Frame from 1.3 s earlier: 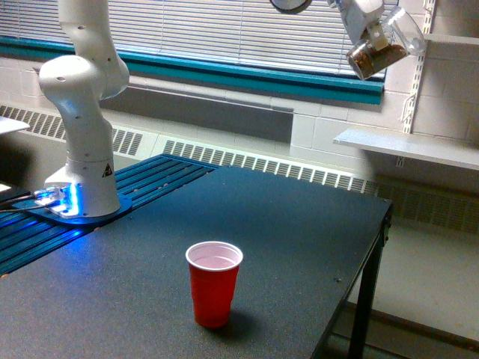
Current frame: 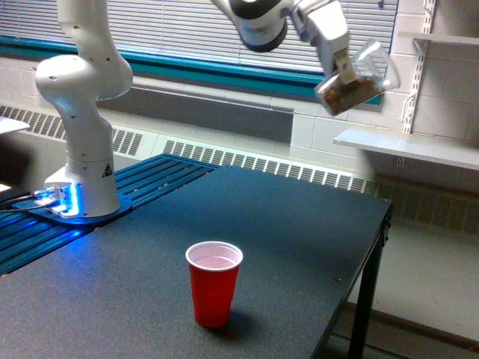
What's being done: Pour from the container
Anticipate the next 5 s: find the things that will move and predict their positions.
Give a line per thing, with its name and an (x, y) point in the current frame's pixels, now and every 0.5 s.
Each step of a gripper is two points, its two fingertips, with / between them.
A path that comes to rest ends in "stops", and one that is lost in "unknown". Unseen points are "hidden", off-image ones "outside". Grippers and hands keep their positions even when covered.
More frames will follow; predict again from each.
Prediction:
clear plastic container: (357, 79) (306, 106) (244, 134) (193, 158) (168, 182) (160, 200) (162, 204) (163, 208) (166, 211) stops
brown almonds: (348, 95) (296, 123) (232, 150) (180, 173) (155, 194) (150, 210) (153, 212) (156, 216) (160, 220) (164, 222) (167, 222)
gripper: (355, 88)/(354, 89) (311, 114)/(312, 115) (246, 143)/(248, 144) (188, 168)/(190, 169) (165, 186)/(168, 187) (157, 206)/(159, 206) (158, 208)/(160, 209) (160, 211)/(162, 212) (162, 215)/(163, 216) (167, 215)/(168, 216) (167, 214)/(168, 214)

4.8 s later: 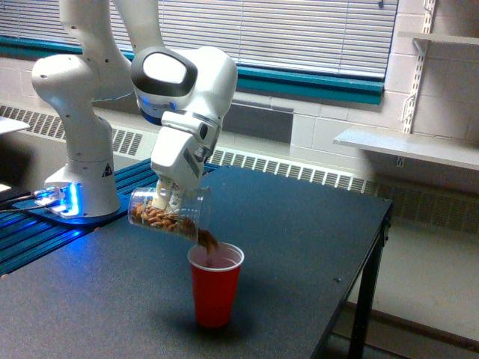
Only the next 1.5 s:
brown almonds: (167, 222) (166, 221) (173, 226) (178, 230)

